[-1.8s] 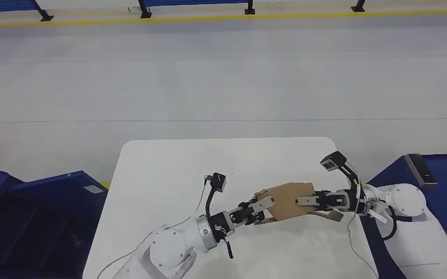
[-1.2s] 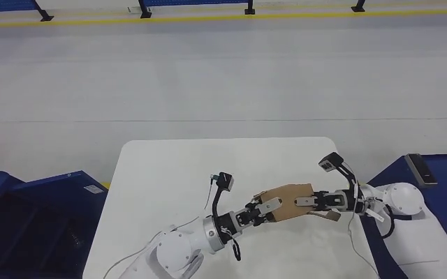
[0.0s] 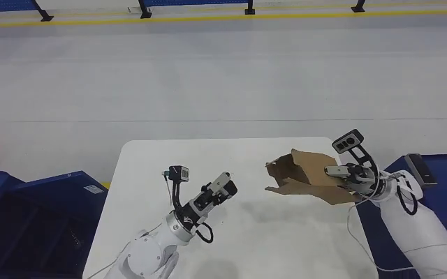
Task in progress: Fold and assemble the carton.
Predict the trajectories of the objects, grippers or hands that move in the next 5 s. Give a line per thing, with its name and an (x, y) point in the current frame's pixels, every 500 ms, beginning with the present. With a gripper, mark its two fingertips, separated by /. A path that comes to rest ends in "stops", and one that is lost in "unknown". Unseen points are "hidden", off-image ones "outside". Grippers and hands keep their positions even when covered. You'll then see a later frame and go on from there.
brown cardboard carton: (309, 176) (304, 185) (306, 186) (308, 188) (304, 182) (298, 175) (297, 177) (295, 184) (295, 189) (304, 187) (304, 181)
left gripper: (228, 174)/(232, 181) (255, 181)/(254, 184) (259, 184)/(258, 187) (263, 186)/(263, 189) (258, 189)/(244, 184) (252, 192)/(220, 178) (259, 202)/(221, 179) (262, 198)/(216, 173) (265, 194)/(216, 170) (262, 191)/(211, 168) (251, 188)/(206, 170)
right gripper: (325, 170)/(325, 175) (318, 179)/(319, 183) (321, 181)/(322, 185) (324, 183)/(324, 187) (318, 178)/(319, 182) (310, 171)/(311, 176) (305, 174)/(306, 179) (305, 182)/(305, 186) (305, 187)/(306, 191) (318, 182)/(319, 186) (316, 171)/(316, 177)

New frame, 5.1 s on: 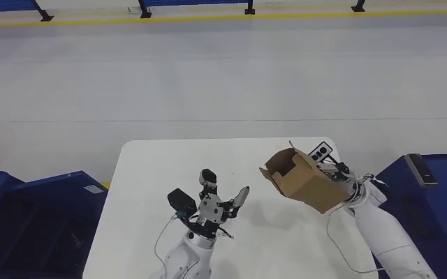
brown cardboard carton: (303, 179) (292, 184) (290, 187) (289, 187) (291, 185) (294, 183) (294, 185) (292, 191) (294, 196) (300, 191) (305, 186)
left gripper: (249, 187)/(205, 170) (253, 185)/(209, 168) (254, 185)/(213, 168) (251, 185)/(210, 168) (245, 186)/(197, 168) (238, 187)/(183, 167) (259, 200)/(198, 174) (266, 197)/(210, 167) (274, 202)/(224, 167) (267, 198)/(208, 167) (260, 195)/(192, 168)
right gripper: (314, 168)/(314, 174) (304, 174)/(304, 180) (300, 178)/(301, 183) (298, 179)/(300, 184) (301, 176)/(302, 181) (303, 173)/(304, 178) (304, 175)/(304, 181) (300, 182)/(301, 187) (300, 187)/(301, 192) (307, 179)/(307, 185) (313, 172)/(312, 178)

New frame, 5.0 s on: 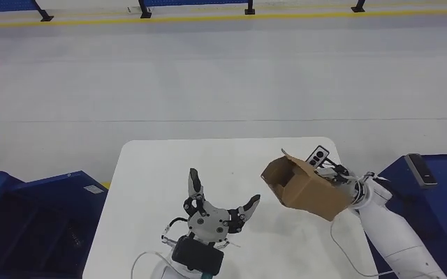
brown cardboard carton: (305, 186) (295, 187) (300, 188) (302, 192) (300, 196) (298, 200) (297, 202) (298, 203) (299, 203) (299, 191) (299, 179)
left gripper: (260, 195)/(192, 168) (258, 195)/(193, 167) (259, 188)/(196, 162) (270, 191)/(212, 162) (267, 186)/(209, 156) (264, 181)/(206, 150) (264, 183)/(207, 150) (269, 194)/(214, 159) (274, 204)/(221, 169) (270, 201)/(212, 166) (266, 198)/(204, 164)
right gripper: (313, 172)/(312, 178) (302, 172)/(301, 179) (306, 173)/(305, 180) (307, 176)/(307, 182) (307, 180)/(306, 186) (306, 184)/(306, 191) (306, 187)/(306, 193) (307, 187)/(307, 193) (308, 187)/(308, 193) (307, 180)/(308, 186) (306, 173)/(307, 178)

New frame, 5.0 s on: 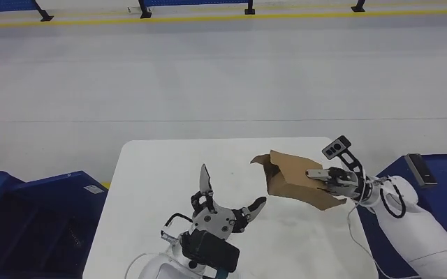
brown cardboard carton: (299, 179) (297, 185) (294, 191) (292, 197) (302, 194) (299, 202) (302, 203) (303, 202) (303, 201) (305, 203) (309, 203)
left gripper: (266, 198)/(204, 164) (269, 192)/(210, 161) (271, 186)/(216, 158) (274, 180)/(221, 155) (256, 173)/(196, 145) (254, 176)/(198, 145) (264, 185)/(209, 151) (273, 194)/(220, 156) (278, 198)/(226, 158) (278, 198)/(226, 158) (269, 198)/(213, 157)
right gripper: (306, 173)/(307, 178) (304, 181)/(305, 186) (302, 190)/(304, 194) (300, 198)/(302, 202) (312, 186)/(312, 191) (306, 190)/(307, 195) (306, 189)/(308, 194) (307, 187)/(308, 192) (307, 187)/(308, 192) (307, 188)/(308, 193) (312, 187)/(313, 192)

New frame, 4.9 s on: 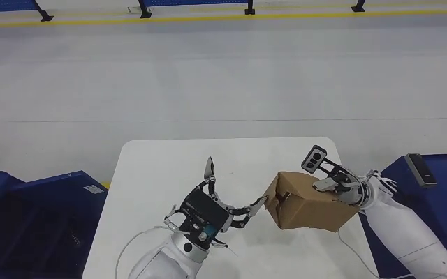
brown cardboard carton: (309, 202) (307, 209) (307, 209) (306, 211) (305, 215) (307, 209) (318, 207) (304, 208) (290, 204) (278, 197) (273, 210)
left gripper: (267, 197)/(210, 157) (275, 203)/(223, 159) (276, 203)/(226, 160) (278, 206)/(229, 161) (275, 203)/(225, 158) (263, 191)/(205, 149) (261, 193)/(200, 149) (249, 189)/(194, 150) stops
right gripper: (313, 186)/(314, 190) (307, 193)/(309, 197) (307, 193)/(308, 198) (305, 197)/(307, 202) (305, 200)/(306, 205) (307, 191)/(308, 196) (311, 184)/(311, 190) (298, 187)/(298, 192) (284, 184)/(285, 190) (274, 182)/(275, 187) (271, 198)/(272, 202)

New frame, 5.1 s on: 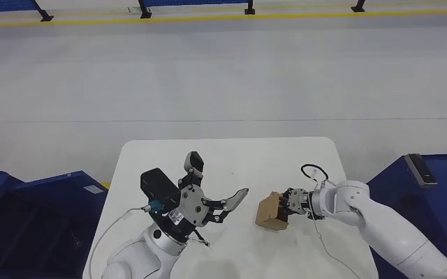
left gripper: (248, 189)/(194, 152) (248, 189)/(194, 152) (248, 189)/(194, 152) (267, 200)/(216, 169) (272, 221)/(226, 210) (258, 244)/(219, 234) (271, 244)/(238, 240) (282, 235)/(264, 239) (275, 217)/(271, 219) (272, 218)/(268, 220) (268, 219)/(265, 221)
right gripper: (271, 202)/(271, 205) (267, 193)/(262, 209) (277, 174)/(270, 205) (300, 152)/(287, 184) (309, 143)/(301, 175) (304, 152)/(307, 165) (300, 164)/(301, 167) (286, 188)/(287, 190) (284, 190)/(285, 192) (279, 196)/(280, 199) (274, 203)/(275, 205)

